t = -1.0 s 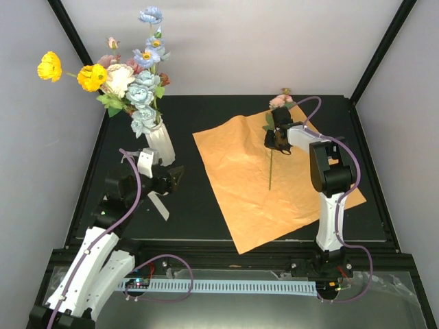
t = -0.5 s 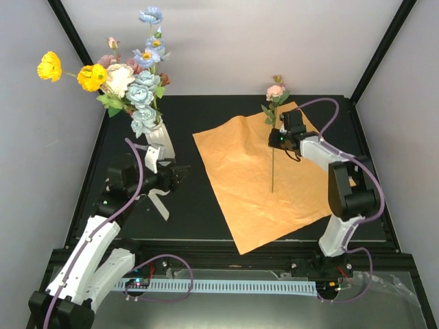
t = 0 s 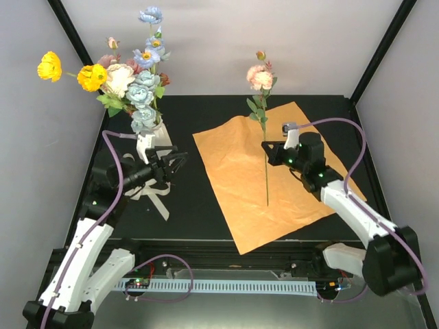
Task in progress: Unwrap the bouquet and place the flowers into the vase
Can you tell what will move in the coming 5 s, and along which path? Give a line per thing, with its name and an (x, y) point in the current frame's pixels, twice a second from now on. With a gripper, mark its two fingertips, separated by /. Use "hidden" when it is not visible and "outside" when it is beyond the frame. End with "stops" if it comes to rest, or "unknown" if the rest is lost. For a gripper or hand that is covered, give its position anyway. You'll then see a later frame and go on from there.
peach artificial flower stem: (261, 103) (225, 95) (188, 112) (176, 122) (171, 123) (166, 120) (155, 101) (145, 83) (141, 75) (145, 82) (149, 88)
robot's left gripper: (177, 148)/(188, 155) (191, 151)/(195, 161) (198, 157)/(197, 165) (198, 161)/(197, 168) (196, 166)/(196, 167) (187, 160)/(188, 160) (162, 129)/(163, 129) (154, 102)/(154, 102) (150, 92)/(151, 92) (154, 101)/(155, 101) (157, 109)/(157, 110)
robot's right gripper: (263, 143)/(264, 143) (233, 156)/(234, 155) (210, 173)/(210, 172) (203, 181)/(203, 179) (201, 182)/(200, 181) (208, 188)/(210, 164) (220, 191)/(227, 159) (228, 191)/(236, 158) stops

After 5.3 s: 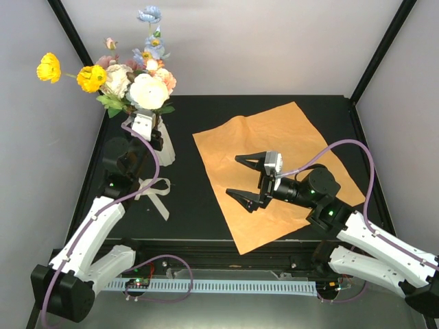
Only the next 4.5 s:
peach artificial flower stem: (152, 93) (146, 96) (144, 98) (154, 120) (160, 109) stops
robot's left gripper: (155, 113)/(156, 113) (154, 115)/(154, 115) (154, 116)/(154, 116) (156, 127)/(161, 128) (149, 133)/(165, 137) (152, 151)/(175, 158) (164, 162)/(185, 168) (158, 168)/(180, 167) (170, 168)/(190, 172) (175, 159)/(191, 173)
robot's right gripper: (227, 190)/(236, 158) (227, 190)/(236, 158) (227, 189)/(236, 158) (225, 181)/(238, 152) (227, 165)/(247, 146) (230, 168)/(254, 157) (231, 185)/(254, 177) (234, 186)/(257, 179) (244, 170)/(269, 165) (263, 161)/(287, 158)

